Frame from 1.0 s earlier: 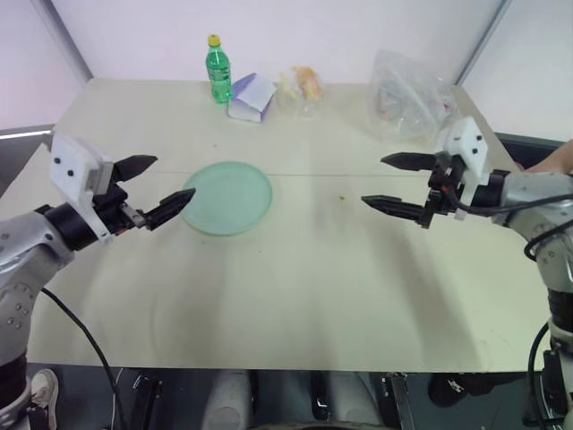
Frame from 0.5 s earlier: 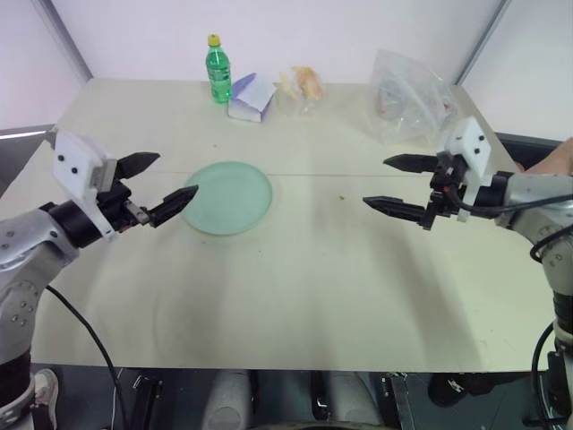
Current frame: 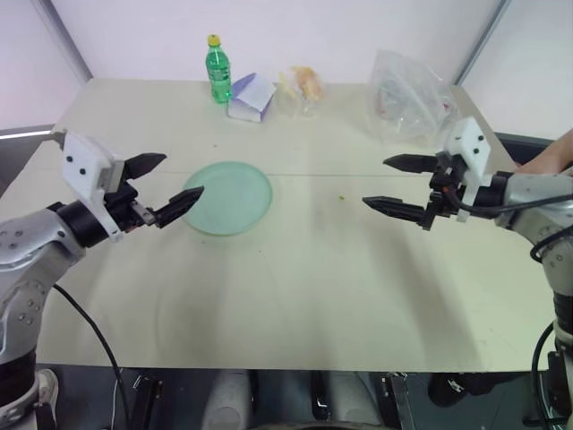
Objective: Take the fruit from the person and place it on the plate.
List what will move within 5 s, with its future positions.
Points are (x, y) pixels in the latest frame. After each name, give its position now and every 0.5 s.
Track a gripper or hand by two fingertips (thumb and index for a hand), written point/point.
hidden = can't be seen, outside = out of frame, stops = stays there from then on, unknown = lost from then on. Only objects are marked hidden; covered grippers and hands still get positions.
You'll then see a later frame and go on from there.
yellow banana: hidden (569, 171) (285, 32) (228, 47) (228, 44) (227, 42) (226, 42) (226, 39) (225, 39) (221, 144) (204, 179)
left gripper: (167, 156)/(204, 187) (169, 153)/(207, 185) (173, 154)/(210, 185) (167, 133)/(209, 164) (181, 78)/(223, 92) (201, 56)/(241, 61) (213, 55)/(252, 59) (216, 54)/(256, 59) (219, 56)/(245, 56) (213, 158)/(234, 162) (201, 191)/(219, 191)
right gripper: (383, 162)/(363, 199) (382, 162)/(362, 199) (382, 163)/(362, 202) (382, 161)/(363, 199) (367, 122)/(340, 157) (361, 107)/(331, 142) (362, 111)/(331, 146) (363, 113)/(332, 147) (362, 113)/(331, 148) (360, 122)/(330, 157) (355, 142)/(328, 176)
person's hand: (521, 175)/(505, 177) (521, 172)/(499, 171) outside (245, 7)/(233, 0) (248, 3)/(234, 0) (249, 2)/(234, 0) (248, 1)/(234, 0) (248, 0)/(234, 0) (248, 0)/(234, 0) (512, 174)/(489, 167) (498, 184)/(469, 173)

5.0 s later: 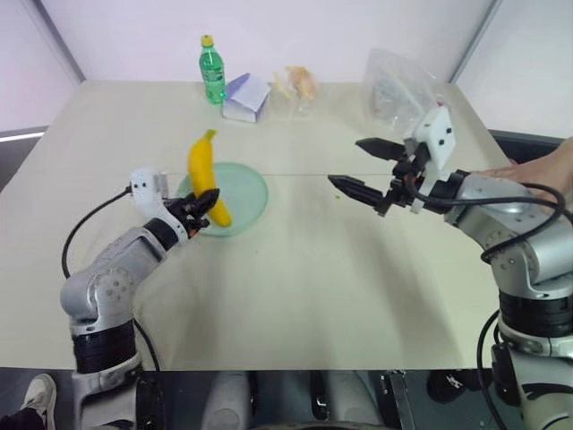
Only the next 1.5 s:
yellow banana: (204, 179) (218, 185) (223, 191) (222, 203)
left gripper: (201, 191)/(219, 191) (216, 190)/(231, 185) (222, 196)/(235, 190) (210, 197)/(224, 185)

